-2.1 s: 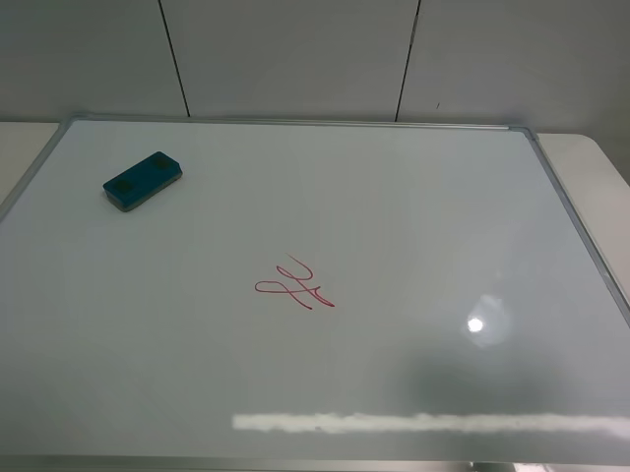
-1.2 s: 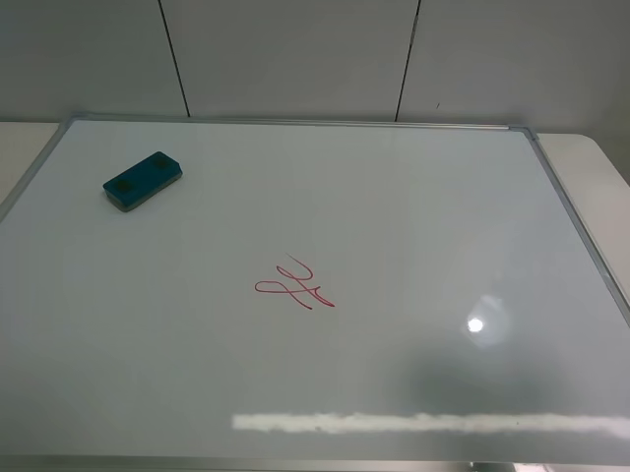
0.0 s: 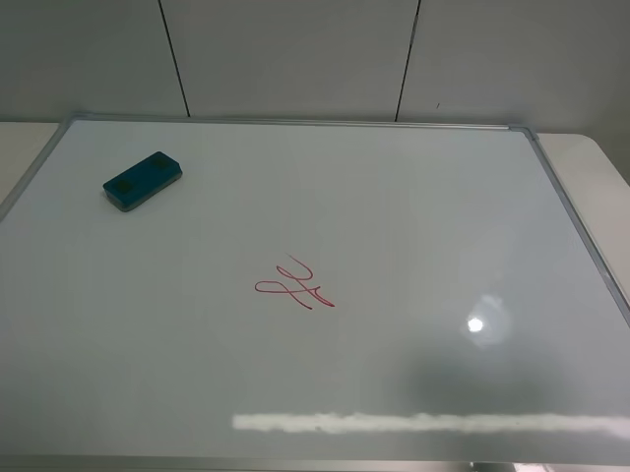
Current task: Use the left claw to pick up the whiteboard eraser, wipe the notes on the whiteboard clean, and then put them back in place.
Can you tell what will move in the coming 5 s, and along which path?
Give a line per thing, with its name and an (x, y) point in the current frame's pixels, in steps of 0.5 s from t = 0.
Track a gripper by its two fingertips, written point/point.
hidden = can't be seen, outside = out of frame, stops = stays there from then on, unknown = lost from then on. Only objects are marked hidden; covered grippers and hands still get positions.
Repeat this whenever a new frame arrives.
black robot gripper: outside (38, 148)/(42, 132) (72, 159)/(70, 137) (107, 170)/(97, 143) (133, 186)/(118, 155) (145, 198)/(128, 166) (147, 204)/(125, 171) (147, 206)/(123, 174) (146, 204)/(124, 175) (144, 202)/(125, 176) (140, 196)/(122, 172)

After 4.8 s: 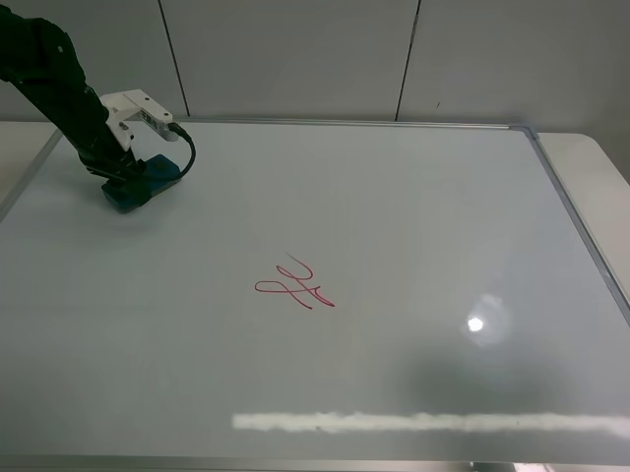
blue whiteboard eraser: (142, 183) (131, 172) (174, 185) (255, 250) (328, 313) (351, 322) (348, 307) (313, 280) (278, 253) (264, 246) (265, 252)
black robot gripper: (144, 201)/(126, 177) (135, 188)/(117, 164) (180, 206)/(159, 177) (260, 290)/(231, 250) (333, 368)/(298, 318) (362, 370)/(329, 322) (358, 352)/(327, 308) (326, 316)/(295, 277) (293, 279)/(263, 247) (281, 270)/(251, 239) (283, 279)/(251, 246)

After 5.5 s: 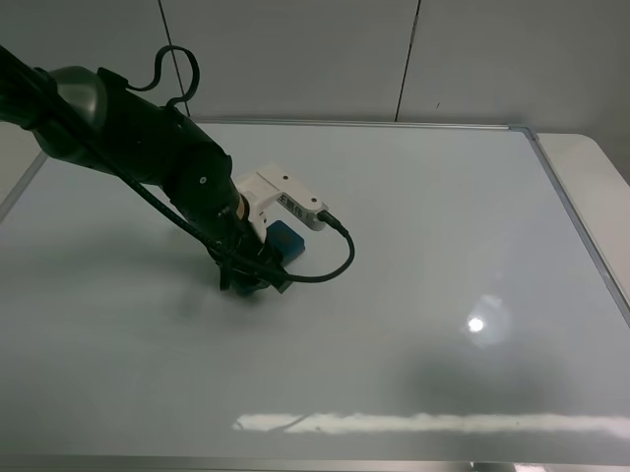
blue whiteboard eraser: (266, 258) (179, 238) (93, 219) (87, 224) (98, 230) (99, 234) (101, 237) stops
black robot gripper: (285, 287)/(252, 253) (200, 260)/(165, 233) (116, 233)/(77, 212) (110, 236)/(72, 217) (120, 243)/(82, 223) (121, 248)/(83, 227) (132, 247)/(76, 228) (140, 245)/(71, 228) (123, 208)/(75, 186) outside outside

